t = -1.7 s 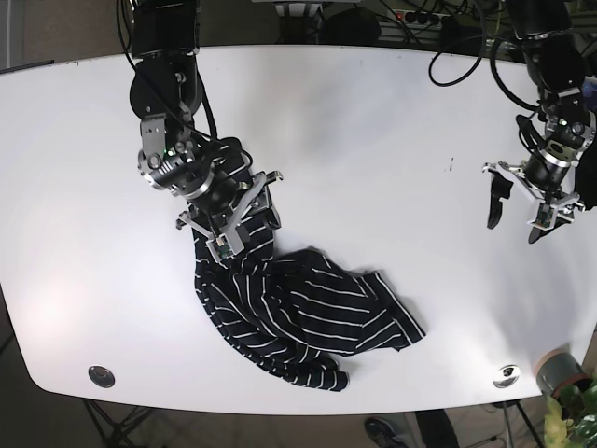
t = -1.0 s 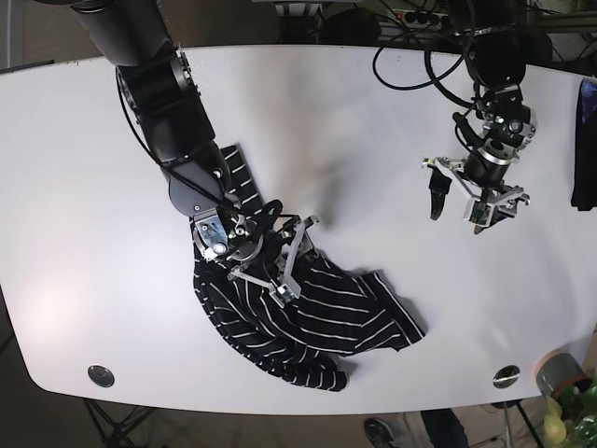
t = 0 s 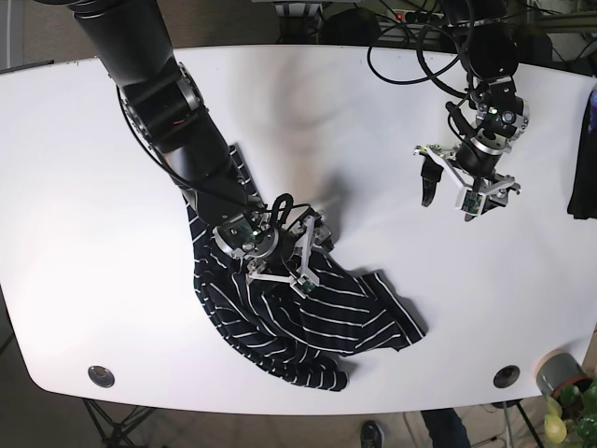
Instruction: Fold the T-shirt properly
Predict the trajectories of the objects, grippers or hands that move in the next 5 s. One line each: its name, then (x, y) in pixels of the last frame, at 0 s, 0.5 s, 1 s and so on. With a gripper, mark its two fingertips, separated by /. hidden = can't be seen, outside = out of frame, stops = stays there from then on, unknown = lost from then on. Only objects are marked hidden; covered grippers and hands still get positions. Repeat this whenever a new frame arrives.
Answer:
navy T-shirt with white stripes: (280, 291) (280, 291) (280, 291) (276, 300) (265, 322) (250, 359) (250, 369) (251, 368) stops
robot's left gripper: (466, 219)/(430, 205) (462, 215)/(426, 202) (465, 226)/(428, 214) (460, 224)/(423, 212) (447, 225)/(410, 214) (411, 227)/(374, 210) (413, 310)/(375, 298) (411, 320)/(377, 318) (411, 316)/(378, 319) (397, 311)/(364, 314) (412, 317)/(378, 320)
robot's right gripper: (326, 248)/(295, 275) (331, 253)/(310, 268) (324, 245)/(320, 247) (309, 321)/(305, 323) (257, 420)/(253, 422) outside outside outside outside outside outside

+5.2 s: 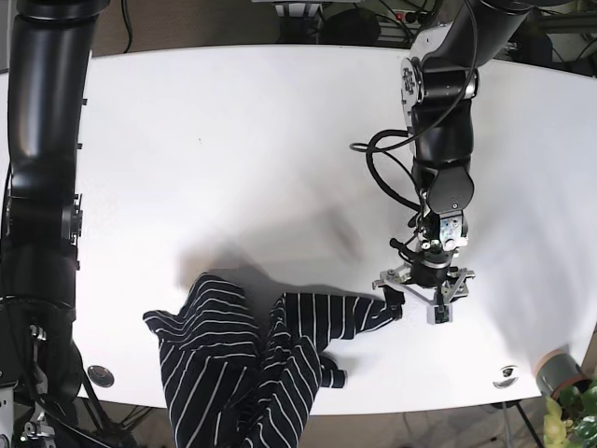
navy T-shirt with white stripes: (250, 364) (244, 355) (259, 343) (266, 313) (265, 297) (265, 286) (266, 283) (266, 282) (267, 280) (274, 265) (277, 255)
robot's left gripper: (432, 314)/(397, 317) (431, 314)/(395, 317) (431, 319)/(394, 321) (435, 328)/(399, 330) (439, 320)/(403, 322) (452, 318)/(416, 320) (458, 316)/(423, 319) (464, 318)/(427, 320) (468, 312)/(431, 313) (480, 299)/(444, 303) (474, 288)/(438, 290)
robot's right gripper: outside outside outside (243, 352)/(239, 354) (255, 233)/(249, 236) (273, 188)/(241, 201) (298, 263)/(252, 280) (319, 289)/(272, 302) (304, 264)/(295, 267) (308, 226)/(305, 228) (315, 221)/(290, 233)

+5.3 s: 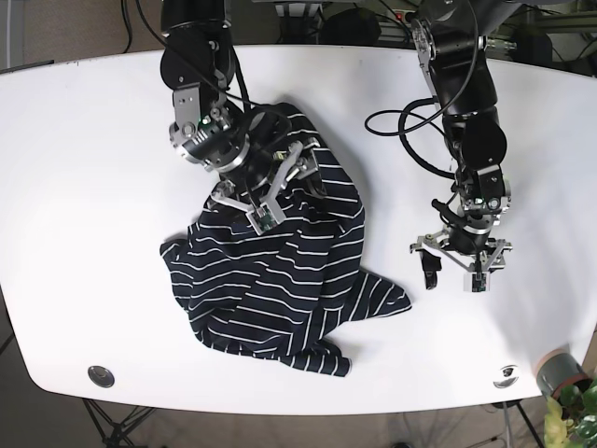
navy T-shirt with white stripes: (277, 252) (277, 252) (277, 252) (277, 252) (277, 253) (276, 260) (270, 270) (257, 298) (234, 345) (231, 357) (237, 347)
robot's left gripper: (469, 289)/(433, 289) (477, 288)/(441, 289) (477, 285)/(441, 285) (476, 284)/(441, 284) (476, 286)/(441, 286) (471, 300)/(435, 299) (451, 289)/(415, 284) (451, 290)/(414, 284) (425, 279)/(389, 268) (406, 308)/(371, 301) (400, 301)/(368, 297)
robot's right gripper: (318, 194)/(273, 216) (312, 128)/(273, 159) (302, 115)/(265, 145) (302, 103)/(267, 134) (291, 121)/(289, 122) (260, 145)/(258, 147) (199, 233)/(197, 235) (188, 353)/(186, 355) outside outside outside

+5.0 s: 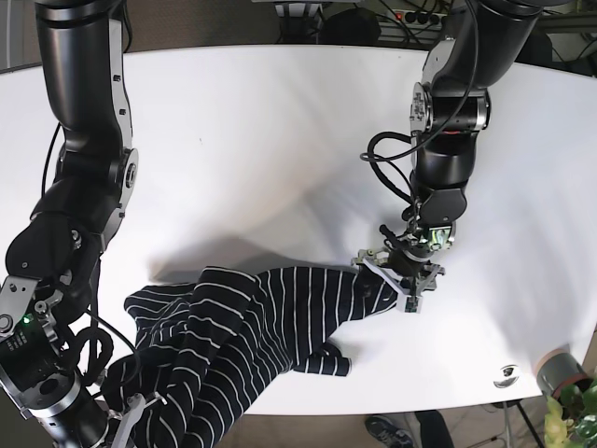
navy T-shirt with white stripes: (237, 347) (244, 343) (248, 341) (253, 343) (284, 374) (305, 403) (308, 385) (313, 321) (334, 274) (337, 254) (348, 231)
robot's left gripper: (400, 301)/(368, 297) (417, 297)/(384, 295) (408, 295)/(407, 295) (452, 303)/(451, 303) (496, 386)/(494, 386) outside (571, 414)/(570, 414) (554, 333)/(553, 334) (546, 247)/(545, 247) (554, 184)/(553, 184) (572, 144)/(571, 144)
robot's right gripper: outside outside outside outside outside outside outside (117, 370)/(114, 371) (138, 257)/(135, 258) (144, 200)/(141, 200) (152, 154)/(149, 155)

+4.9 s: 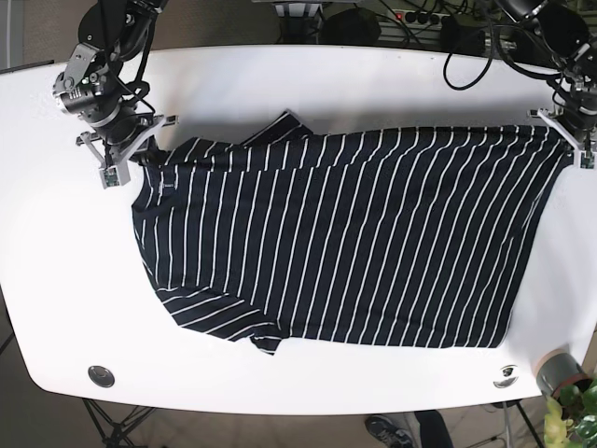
navy T-shirt with white stripes: (347, 233) (353, 223) (354, 220) (353, 218) stops
robot's left gripper: (567, 151)/(566, 151) (575, 143)/(573, 143) (567, 168)/(535, 162) (547, 221)/(514, 211) (546, 237)/(513, 230) (551, 236)/(518, 232) (552, 240)/(520, 235) (560, 262)/(527, 263) (553, 264)/(521, 271) (563, 256)/(531, 266) (536, 254)/(504, 261)
robot's right gripper: (151, 163)/(148, 163) (157, 147)/(146, 148) (169, 166)/(129, 170) (183, 193)/(144, 202) (167, 242)/(129, 246) (173, 244)/(141, 243) (194, 252)/(163, 250) (185, 249)/(183, 249) (186, 249)/(184, 249) (186, 247)/(184, 247) (190, 245)/(188, 245)

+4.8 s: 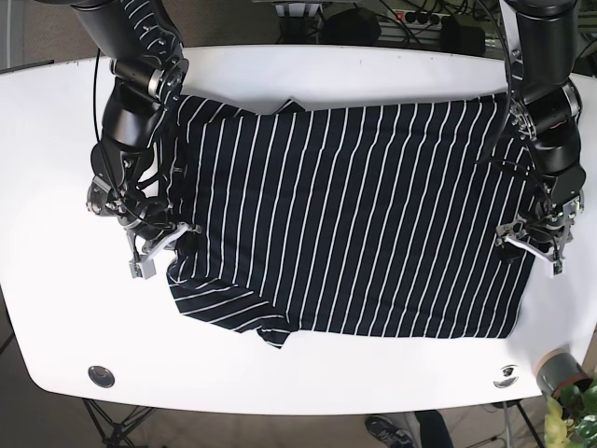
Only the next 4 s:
navy T-shirt with white stripes: (354, 216) (358, 213) (361, 208) (362, 200) (363, 192) stops
robot's left gripper: (538, 255)/(506, 263) (522, 254)/(520, 255) (536, 196)/(534, 196) (548, 186)/(517, 189) (558, 215)/(527, 216) (568, 235)/(540, 241) (550, 227)/(524, 236) (526, 231)/(511, 234) (519, 234)/(518, 234)

